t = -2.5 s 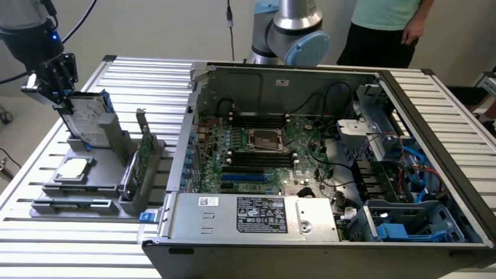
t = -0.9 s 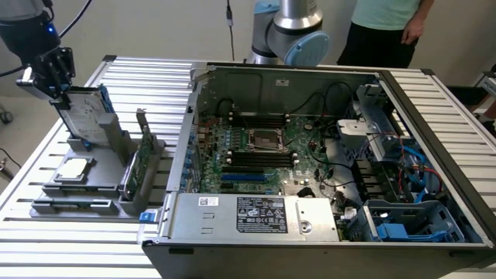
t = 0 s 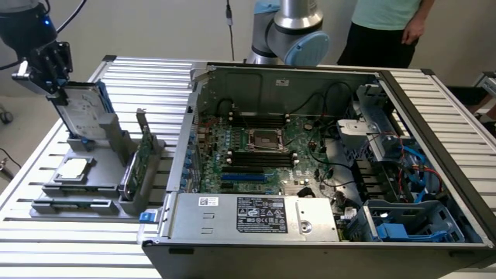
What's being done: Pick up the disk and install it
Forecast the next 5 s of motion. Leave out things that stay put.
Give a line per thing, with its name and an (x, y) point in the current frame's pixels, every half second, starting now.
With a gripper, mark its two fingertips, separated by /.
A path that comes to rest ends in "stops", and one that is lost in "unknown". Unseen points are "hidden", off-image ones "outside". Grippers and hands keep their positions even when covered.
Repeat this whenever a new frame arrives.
hard disk in blue caddy: (86, 112) (84, 109) (82, 105) (80, 101) (76, 93) (74, 86) (74, 79) (78, 72) (84, 65) (93, 60) (102, 53)
gripper: (71, 101)/(67, 108) (70, 98)/(65, 105) (68, 95)/(63, 102) (65, 90)/(60, 97) (61, 82)/(55, 89) (56, 73)/(50, 80) (56, 66)/(51, 73) (60, 59)/(54, 66) (67, 52)/(61, 59) (77, 46)/(71, 53) (86, 40)/(81, 46)

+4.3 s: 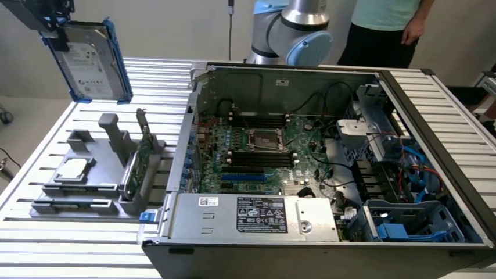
hard disk in blue caddy: (89, 62) (99, 56) (108, 50) (118, 45) (129, 44) (140, 43) (150, 41) (162, 41) (173, 41) (184, 42) (195, 42)
gripper: (73, 49)/(67, 55) (82, 42)/(77, 49) (92, 36)/(87, 42) (101, 30)/(96, 37) (111, 28)/(107, 34) (123, 28)/(118, 34) (135, 28)/(131, 35) (148, 27)/(144, 34) (160, 25)/(157, 32) (170, 25)/(168, 32) (180, 26)/(178, 34)

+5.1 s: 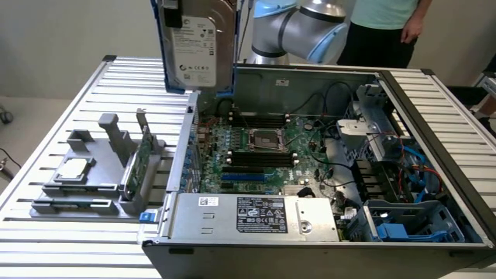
hard disk in blue caddy: (198, 42) (208, 44) (219, 47) (230, 49) (242, 52) (254, 55) (268, 58) (282, 61) (300, 64) (319, 67) (337, 71)
gripper: (182, 27)/(180, 34) (192, 30)/(190, 37) (202, 33)/(201, 40) (213, 35)/(212, 43) (224, 38)/(224, 46) (236, 41)/(237, 49) (248, 44)/(249, 53) (261, 48)/(263, 57) (279, 51)/(281, 60) (297, 53)/(300, 63) (315, 56)/(319, 66)

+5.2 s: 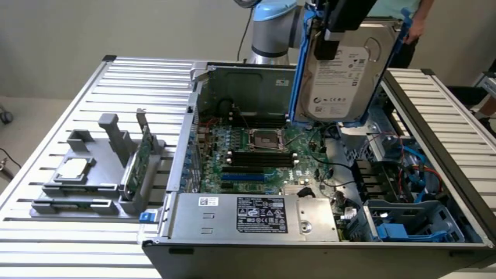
hard disk in blue caddy: (344, 72) (364, 78) (383, 82) (400, 89) (415, 98) (428, 109) (442, 121) (456, 135) (460, 144) (457, 150) (454, 156)
gripper: (323, 58)/(327, 67) (342, 63)/(348, 73) (362, 69)/(369, 79) (378, 76)/(386, 87) (392, 84)/(401, 96) (404, 94)/(415, 107) (420, 105)/(432, 119) (439, 117)/(452, 133) (451, 134)/(465, 151) (446, 141)/(460, 158) (440, 145)/(453, 162)

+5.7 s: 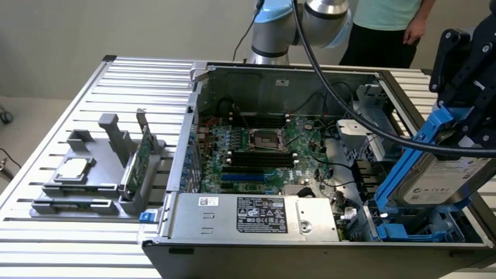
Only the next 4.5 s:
hard disk in blue caddy: (449, 164) (448, 166) (445, 169) (444, 170) (444, 172) (443, 173) (442, 175) (441, 177) (440, 178) (438, 180)
gripper: (430, 148)/(441, 164) (429, 149)/(440, 165) (425, 153)/(436, 169) (424, 155)/(435, 171) (425, 156)/(436, 172) (425, 157)/(435, 173) (423, 158)/(434, 174) (423, 160)/(433, 176) (422, 162)/(432, 177) (420, 163)/(430, 179)

